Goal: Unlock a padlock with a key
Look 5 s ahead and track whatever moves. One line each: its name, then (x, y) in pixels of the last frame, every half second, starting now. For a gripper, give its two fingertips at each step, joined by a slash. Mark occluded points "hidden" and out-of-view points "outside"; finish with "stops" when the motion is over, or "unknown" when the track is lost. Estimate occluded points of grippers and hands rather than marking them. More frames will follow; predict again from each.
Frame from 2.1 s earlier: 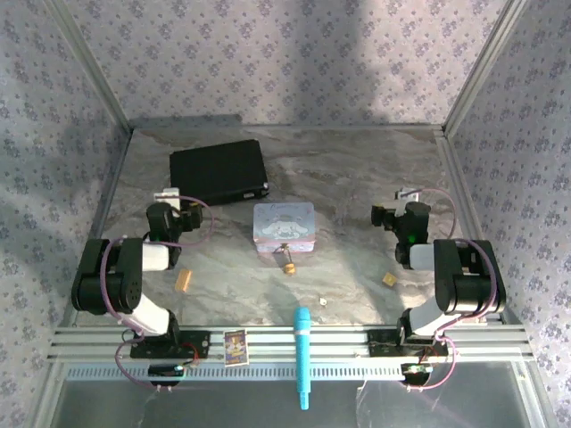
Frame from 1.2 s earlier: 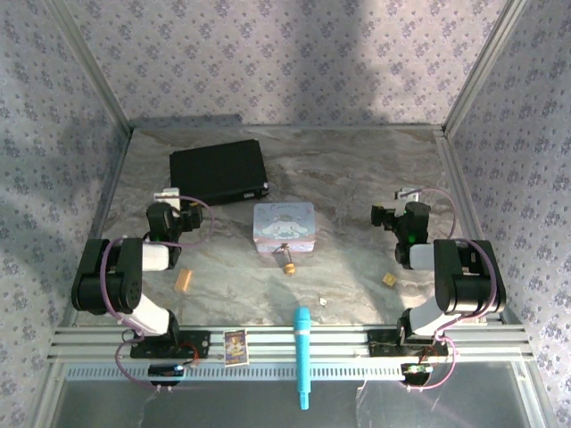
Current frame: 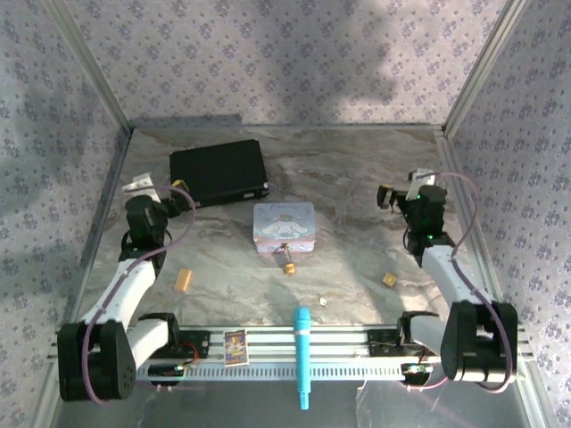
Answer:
small silver key: (322, 300) (322, 300) hidden hidden hidden (319, 284) (311, 283) (308, 278) (306, 270) (302, 251) (300, 240)
robot's left gripper: (145, 189)/(176, 178) (228, 224)/(249, 218) (265, 257)/(289, 255) (268, 258)/(293, 255) (265, 258)/(290, 255) (282, 258)/(299, 253) (305, 267)/(315, 262) (310, 271)/(314, 268) (314, 265)/(314, 265) (304, 234)/(304, 234) (302, 226)/(302, 226)
robot's right gripper: (386, 187)/(418, 190) (332, 239)/(355, 238) (320, 299)/(335, 297) (318, 304)/(328, 304) (320, 302)/(321, 302) (322, 289)/(322, 289) (310, 288)/(310, 288) (308, 282)/(308, 282) (304, 277)/(314, 273) (303, 249)/(312, 245) (302, 243)/(304, 241)

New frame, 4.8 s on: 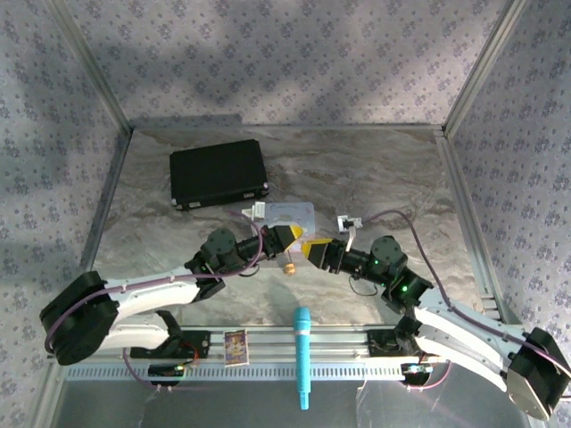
small silver key: (301, 241) (300, 240) (301, 240) (310, 249) (316, 255) (316, 259) (310, 265) (300, 271) (297, 271) (298, 269) (299, 266)
robot's left gripper: (303, 227)/(303, 227) (301, 227)/(301, 227) (300, 227)/(300, 227) (281, 234)/(296, 225) (270, 260)/(289, 256) (286, 258)/(296, 256) (294, 256)/(297, 255) (293, 254)/(295, 252) (295, 250)/(297, 248) stops
robot's right gripper: (302, 246)/(307, 243) (301, 242)/(302, 241) (304, 240)/(304, 240) (310, 243)/(310, 243) (320, 258)/(320, 258) (320, 259)/(320, 259) (315, 267)/(315, 267) (305, 275)/(305, 275) (301, 275)/(301, 275) (301, 270)/(301, 270) (302, 267)/(302, 267)

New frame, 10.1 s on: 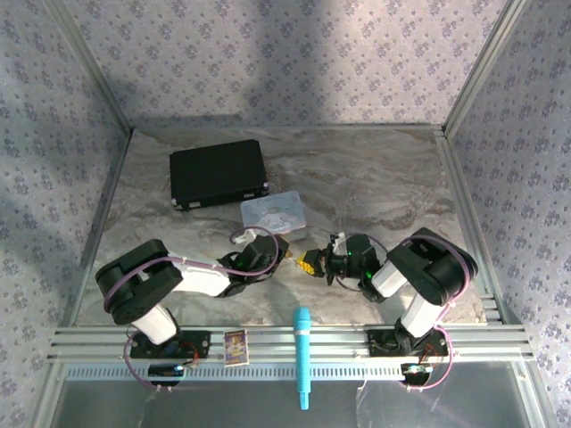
small silver key: (294, 260) (291, 259) (287, 258) (292, 262) (300, 268) (306, 273) hidden hidden (331, 292) hidden hidden
robot's left gripper: (290, 242)/(291, 240) (288, 240)/(289, 238) (290, 238)/(291, 236) (296, 244)/(297, 241) (292, 252)/(296, 246) (286, 244)/(293, 239) (300, 246)/(306, 245) (301, 254)/(309, 254) stops
robot's right gripper: (297, 260)/(297, 260) (294, 260)/(295, 260) (286, 256)/(286, 256) (296, 260)/(296, 260) (304, 268)/(305, 268) (307, 273)/(307, 273) (326, 278)/(326, 278) (333, 291)/(334, 291) (326, 284)/(339, 282) (321, 292)/(336, 290) (327, 294)/(335, 293)

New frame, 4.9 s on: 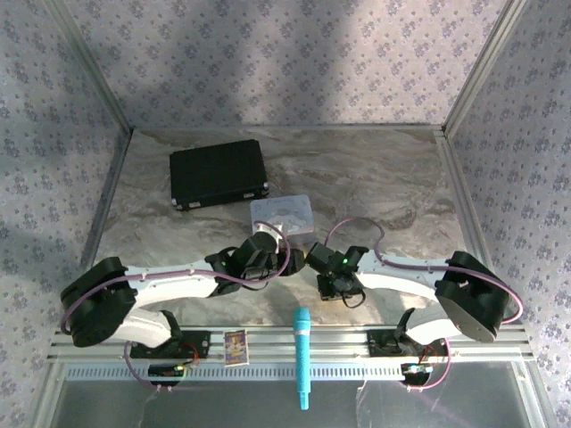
small silver key: hidden hidden (311, 278) (304, 272) (306, 269) (307, 266) (301, 247) (298, 238) (297, 236) (305, 242) (314, 249)
robot's left gripper: (301, 254)/(309, 254) (301, 254)/(309, 254) (312, 245)/(318, 246) (312, 252)/(315, 253) (315, 250)/(315, 250) (311, 243)/(311, 243) (297, 222)/(297, 222) (298, 219)/(298, 219) (297, 218)/(297, 218) (275, 224)/(289, 210) (275, 250)/(295, 245)
robot's right gripper: (326, 294)/(334, 293) (332, 293)/(332, 293) (310, 284)/(310, 284) (304, 271)/(304, 271) (304, 268)/(304, 268) (305, 258)/(312, 256) (307, 243)/(310, 245) (296, 239)/(298, 239) (299, 239)/(299, 239) (309, 242)/(309, 242) (319, 253)/(319, 253)

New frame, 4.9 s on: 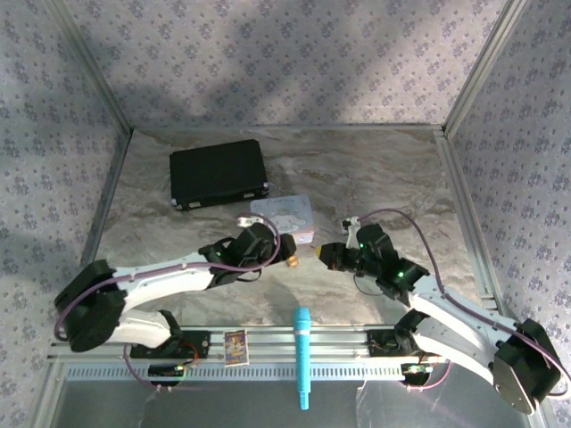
small silver key: (314, 248) (317, 254) (316, 258) (312, 260) (307, 263) (297, 258) (294, 255) (293, 254) stops
brass padlock: (291, 258) hidden hidden hidden (286, 259) (287, 251) (287, 247) stops
lavender cartoon tin box: (282, 221) (282, 221) (281, 221) (279, 221) (278, 221) (276, 218) (274, 214) stops
robot's left gripper: (275, 245)/(295, 238) (286, 251)/(305, 248) (288, 253)/(299, 251) (294, 251)/(297, 250) (290, 250)/(292, 249) (289, 243)/(290, 241) (289, 238)/(290, 237) stops
robot's right gripper: (318, 251)/(318, 251) (319, 257)/(320, 257) (322, 261)/(322, 261) (317, 267)/(317, 267) (312, 267)/(313, 267) (302, 260)/(302, 260) (298, 258)/(298, 258) (298, 256)/(298, 256) (299, 254)/(299, 254) stops

